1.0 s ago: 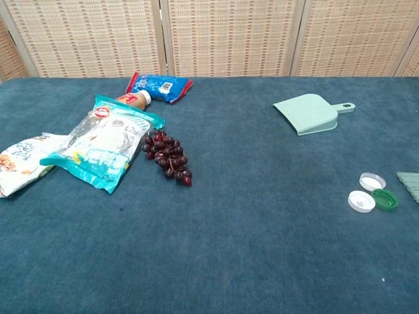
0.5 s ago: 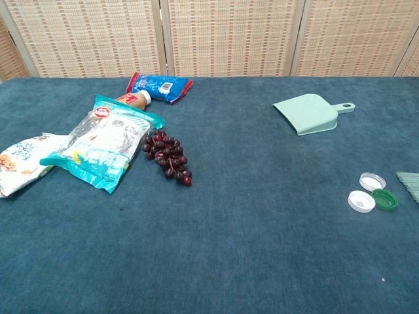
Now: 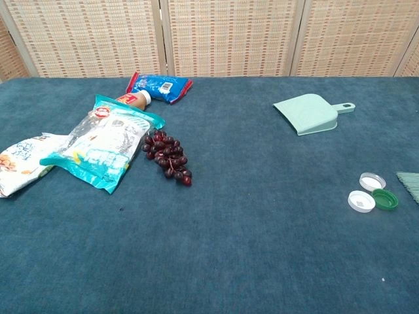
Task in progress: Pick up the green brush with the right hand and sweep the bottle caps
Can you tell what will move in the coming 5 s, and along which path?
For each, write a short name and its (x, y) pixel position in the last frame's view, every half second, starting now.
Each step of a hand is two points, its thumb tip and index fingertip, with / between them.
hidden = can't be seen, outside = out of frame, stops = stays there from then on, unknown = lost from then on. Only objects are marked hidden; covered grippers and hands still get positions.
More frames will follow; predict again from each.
green hand brush: (418, 196) (418, 196) (418, 196) (418, 196) (418, 196) (418, 172) (397, 159) (349, 185) (359, 187) (392, 170) (418, 157)
green bottle cap: (385, 200) (385, 200) (385, 200) (385, 200) (385, 200) (385, 200) (385, 200) (385, 200) hidden (417, 203) hidden
right robot hand: outside outside outside outside outside outside outside (367, 124)/(343, 92) (371, 137)/(345, 107) (398, 128)/(374, 97) outside

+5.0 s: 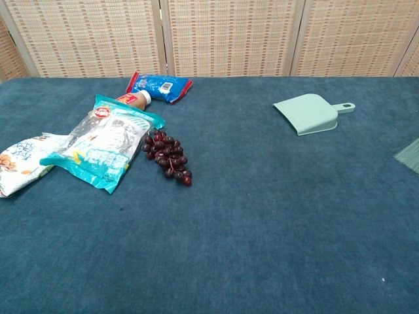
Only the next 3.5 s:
green hand brush: (418, 157) (418, 153) (418, 160) (418, 182) hidden hidden (418, 139) (359, 185)

